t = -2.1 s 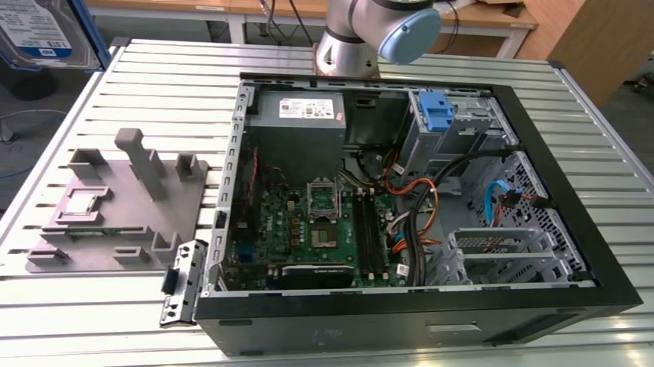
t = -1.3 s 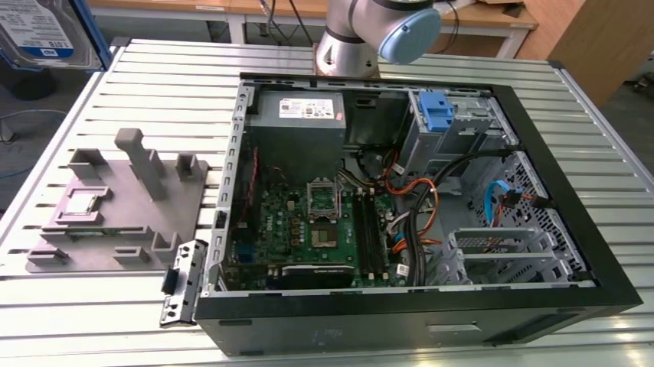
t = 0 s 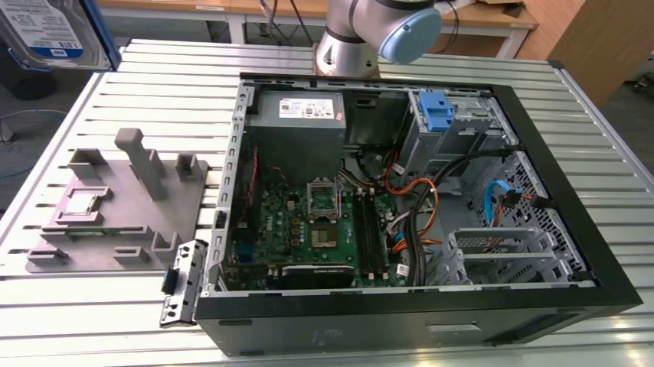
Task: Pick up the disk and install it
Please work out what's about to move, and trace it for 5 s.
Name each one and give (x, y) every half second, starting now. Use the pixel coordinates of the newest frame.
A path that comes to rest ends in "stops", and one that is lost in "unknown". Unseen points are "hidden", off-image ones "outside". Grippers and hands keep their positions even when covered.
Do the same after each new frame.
hard disk in blue caddy: (57, 32) (60, 32) (63, 32) (66, 32) (68, 33) (71, 33) stops

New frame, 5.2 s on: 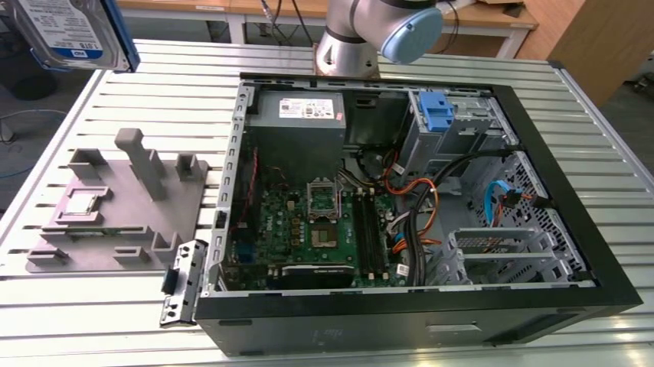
hard disk in blue caddy: (75, 33) (77, 33) (82, 33) (89, 33) (90, 33) (91, 33) (92, 33) (93, 33) (94, 33) (97, 33) (100, 33)

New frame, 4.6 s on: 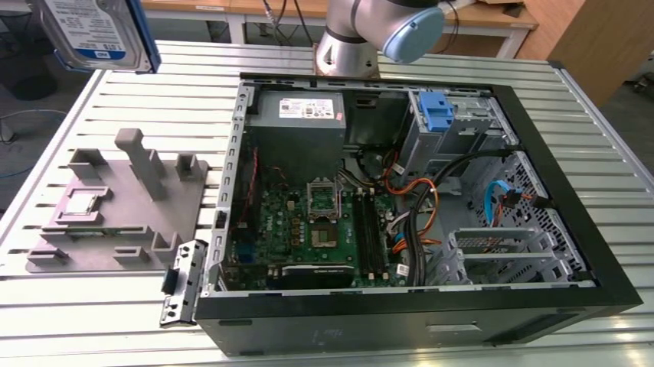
hard disk in blue caddy: (97, 33) (101, 33) (104, 34) (107, 34) (109, 34) (110, 34) (112, 34) (113, 34) (118, 34) (123, 34) (124, 34)

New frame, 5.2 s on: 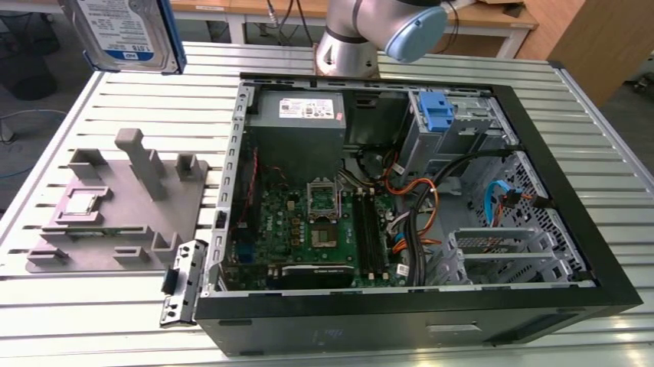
hard disk in blue caddy: (125, 34) (125, 34) (129, 34) (135, 34) (139, 34) (142, 34) (144, 34) (146, 34) stops

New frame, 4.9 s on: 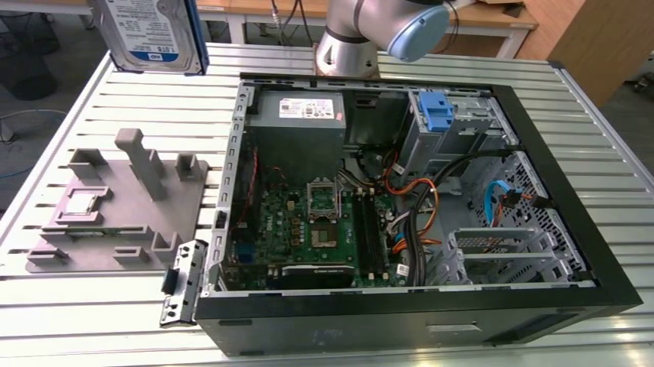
hard disk in blue caddy: (150, 34) (151, 34) (153, 34) (154, 34) (158, 34) (162, 35) (167, 35) (174, 35) (181, 35) (188, 35) (195, 35)

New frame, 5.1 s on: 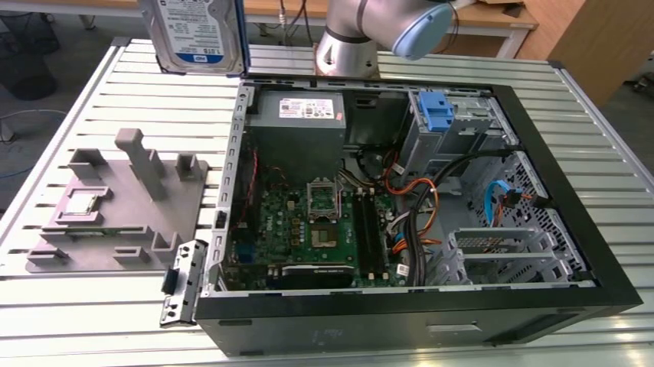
hard disk in blue caddy: (196, 35) (201, 35) (203, 35) (204, 35) (205, 35) (206, 35) (211, 35) (216, 35) (221, 35) (225, 35) (228, 35)

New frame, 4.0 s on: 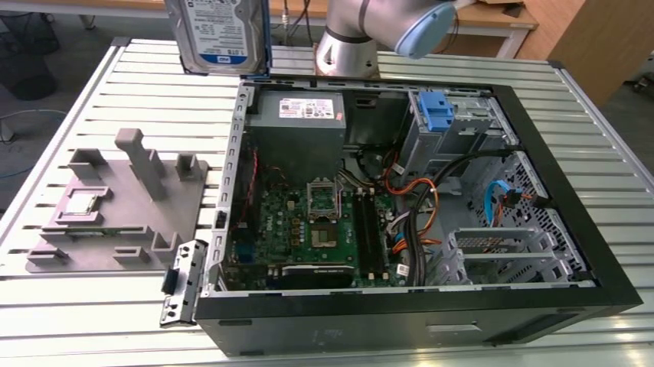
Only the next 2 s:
hard disk in blue caddy: (221, 35) (225, 35) (228, 35) (232, 35) (236, 36)

